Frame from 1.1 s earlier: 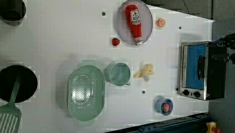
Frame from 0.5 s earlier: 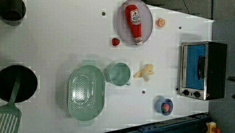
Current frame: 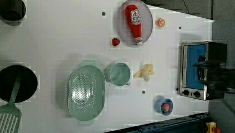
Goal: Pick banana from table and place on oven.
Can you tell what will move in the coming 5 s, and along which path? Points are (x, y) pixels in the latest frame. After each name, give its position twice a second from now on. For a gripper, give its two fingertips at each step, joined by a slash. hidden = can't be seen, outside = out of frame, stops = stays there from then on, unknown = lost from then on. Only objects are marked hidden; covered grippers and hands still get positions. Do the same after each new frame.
peeled toy banana: (145, 72) (145, 72) (145, 72) (145, 73) (146, 74) (151, 74) (197, 64) (224, 67) (227, 74) (219, 78) (218, 75)
black robot gripper: (192, 65)/(199, 82) (157, 72)/(166, 85) (150, 65)/(158, 77) (144, 67)/(151, 77) (144, 69)/(150, 75) (150, 70)/(155, 75) (195, 58)/(201, 65) outside outside (218, 70)/(225, 78) (220, 60)/(229, 72)

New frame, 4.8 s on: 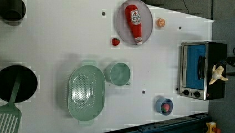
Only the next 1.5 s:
black robot gripper: (218, 62)/(226, 74) (223, 56)/(232, 69) (232, 55)/(234, 67) (222, 66)/(231, 77)

